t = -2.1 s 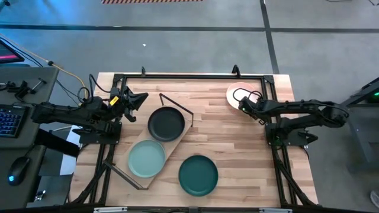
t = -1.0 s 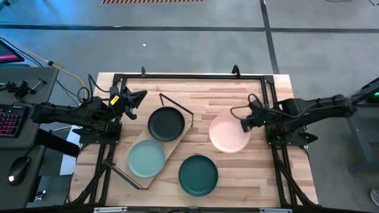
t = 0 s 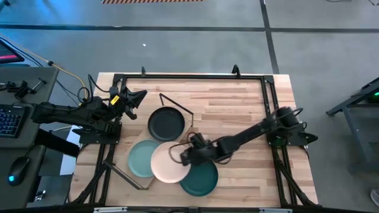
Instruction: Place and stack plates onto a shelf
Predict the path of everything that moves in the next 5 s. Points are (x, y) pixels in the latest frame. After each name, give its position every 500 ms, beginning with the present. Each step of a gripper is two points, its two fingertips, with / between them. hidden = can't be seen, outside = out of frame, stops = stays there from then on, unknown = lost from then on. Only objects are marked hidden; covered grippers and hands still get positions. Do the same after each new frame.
pale pink plate: (171, 162) (150, 159) (145, 159) stops
robot's left gripper: (147, 91)/(147, 91) (147, 91)/(147, 91) (147, 91)/(147, 91) (147, 91)/(147, 91) (147, 91)/(147, 91) (147, 91)/(147, 91) (147, 92)/(147, 92) (154, 106)/(154, 106) (160, 128)/(160, 128) (161, 127)/(161, 127) (161, 123)/(161, 123)
robot's right gripper: (185, 150)/(185, 150) (164, 149)/(164, 149) (163, 151)/(163, 151) (159, 151)/(161, 150) (164, 149)/(171, 144) (211, 163)/(216, 157) (220, 164)/(222, 159) (217, 160)/(218, 156) (210, 149)/(211, 144) (208, 146)/(209, 141) (211, 144)/(212, 140)

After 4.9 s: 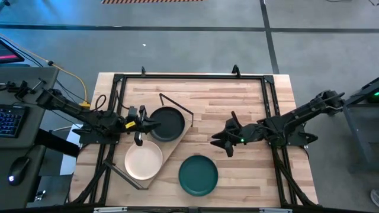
dark teal plate: (198, 176) (198, 176) (198, 176) (199, 177) (189, 169) (171, 146) (163, 127) (164, 124) stops
robot's left gripper: (161, 123)/(161, 123) (161, 122)/(161, 122) (161, 122)/(161, 122) (160, 121)/(160, 121) (147, 100)/(147, 100) (138, 82)/(138, 82) stops
robot's right gripper: (211, 142)/(212, 138) (212, 160)/(215, 157) (210, 167)/(213, 163) (210, 165)/(210, 165) (206, 157)/(206, 157) (188, 138)/(188, 138) (179, 130)/(179, 130) (181, 130)/(181, 130) (181, 130)/(181, 130) (180, 128)/(184, 130) (178, 137)/(184, 137)

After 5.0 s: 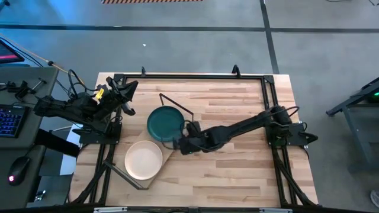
robot's left gripper: (138, 81)/(138, 81) (148, 106)/(148, 106) (149, 98)/(149, 98) (152, 103)/(152, 103) (148, 101)/(148, 101) (144, 98)/(144, 98) (142, 96)/(142, 96) (146, 103)/(146, 103) (149, 107)/(149, 107) stops
robot's right gripper: (178, 137)/(184, 137) (217, 133)/(221, 129) (222, 128)/(224, 124) (222, 114)/(222, 109) (222, 114)/(222, 109) (222, 114)/(222, 110) (222, 114)/(222, 110) (222, 114)/(222, 111) (229, 119)/(230, 116) (243, 117)/(243, 117) (243, 123)/(243, 123)

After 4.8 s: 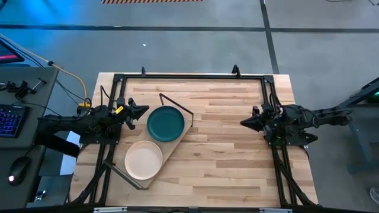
robot's left gripper: (149, 107)/(149, 107) (150, 108)/(150, 108) (150, 111)/(150, 111) (150, 111)/(150, 111) (150, 111)/(150, 111) (148, 110)/(148, 110) (148, 110)/(148, 110) (148, 110)/(148, 110) (149, 114)/(149, 114) (150, 119)/(150, 119) (150, 119)/(150, 119)

